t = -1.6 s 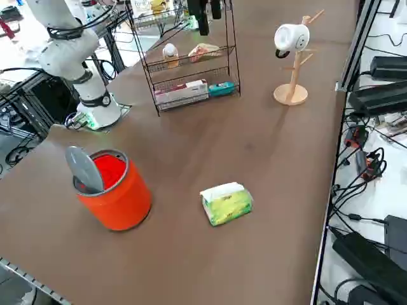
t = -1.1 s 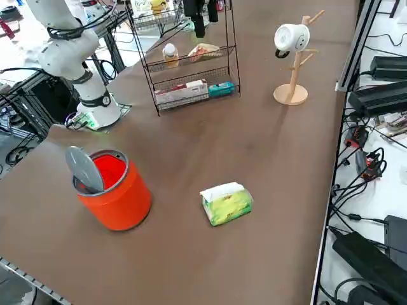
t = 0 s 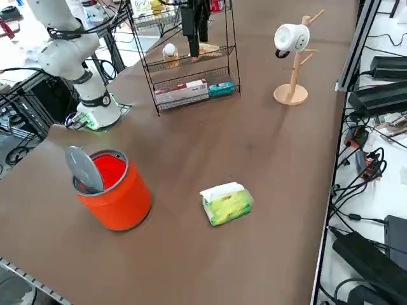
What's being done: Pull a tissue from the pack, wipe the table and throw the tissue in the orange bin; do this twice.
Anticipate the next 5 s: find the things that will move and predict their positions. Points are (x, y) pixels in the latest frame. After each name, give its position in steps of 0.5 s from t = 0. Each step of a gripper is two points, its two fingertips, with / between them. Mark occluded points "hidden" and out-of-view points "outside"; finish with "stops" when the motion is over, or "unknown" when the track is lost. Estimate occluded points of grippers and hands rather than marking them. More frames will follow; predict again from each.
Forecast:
gripper: (195, 57)/(204, 43) (201, 85)/(204, 72) (210, 112)/(207, 100) (209, 136)/(203, 123) (215, 153)/(205, 142) (221, 169)/(208, 158) (221, 182)/(207, 170) (221, 187)/(208, 176) (221, 190)/(210, 180) (223, 192)/(213, 183) (223, 194)/(214, 186)

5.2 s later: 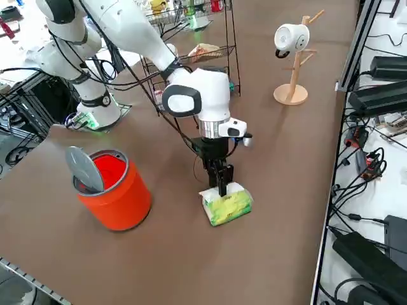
white tissue: (222, 191) (222, 191) (221, 191) (222, 191) (222, 191) (222, 190) (223, 188) (223, 186) (224, 182) (223, 170) (220, 157)
gripper: (223, 195)/(214, 188) (221, 195)/(216, 191) (219, 195)/(216, 193) (217, 195)/(217, 194) (218, 196)/(218, 195) (219, 195)/(218, 194) (218, 188)/(218, 188) (217, 182)/(217, 182) (218, 171)/(218, 171) (216, 159)/(216, 159) (214, 146)/(214, 145)

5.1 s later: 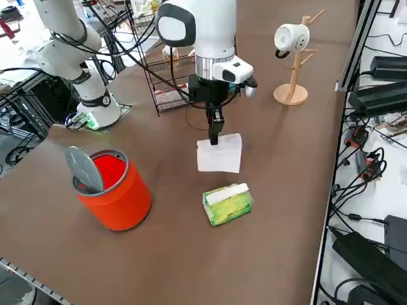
white tissue: (219, 154) (221, 137) (221, 125) (224, 118) (229, 112) (235, 107) (231, 109) (224, 113) (222, 115) (220, 116) (219, 118)
gripper: (213, 141)/(213, 141) (216, 121)/(216, 121) (216, 108)/(216, 107) (219, 105)/(219, 104) (230, 93)/(230, 93) (234, 93)/(234, 92) (227, 100)/(227, 100) (219, 104)/(220, 104) (216, 107)/(216, 107) (212, 111)/(212, 111) (208, 114)/(208, 114)

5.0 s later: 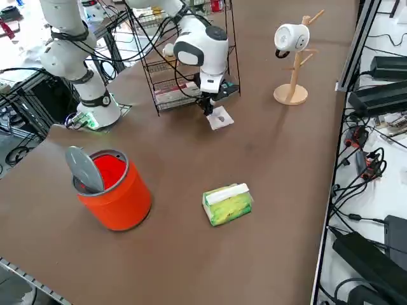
white tissue: (219, 118) (215, 119) (212, 120) (208, 121) (204, 122) (200, 123) (195, 125) (190, 127) (186, 125) (180, 122) (169, 118)
gripper: (208, 114)/(208, 114) (202, 119)/(203, 119) (197, 121)/(197, 121) (193, 121)/(193, 121) (188, 122)/(188, 122) (185, 124)/(185, 124) (182, 124)/(182, 124) (180, 123)/(180, 123) (179, 117)/(179, 117) (176, 109)/(176, 109) (163, 104)/(163, 104)

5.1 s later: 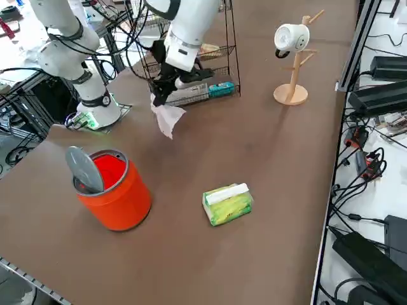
white tissue: (167, 117) (140, 119) (116, 122) (100, 132) (102, 146) hidden hidden hidden hidden hidden hidden
gripper: (158, 104)/(159, 104) (137, 98)/(137, 98) (100, 104)/(101, 104) (81, 118)/(81, 117) (84, 132)/(85, 132) (83, 140)/(90, 137) (76, 144)/(105, 132) (107, 134)/(134, 117) (154, 147)/(174, 125) (192, 169)/(198, 145) (211, 180)/(206, 158)

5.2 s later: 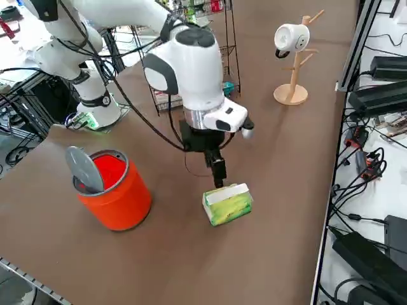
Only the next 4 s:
white tissue: (227, 194) (227, 194) (227, 194) (227, 194) (227, 194) (226, 193) (224, 186) (220, 178) (217, 171)
gripper: (219, 186)/(210, 166) (226, 192)/(214, 175) (229, 196)/(217, 181) (228, 198)/(218, 184) (228, 200)/(220, 189) (226, 198)/(222, 194) (226, 195)/(225, 195) (221, 175)/(221, 175) (213, 148)/(213, 148)

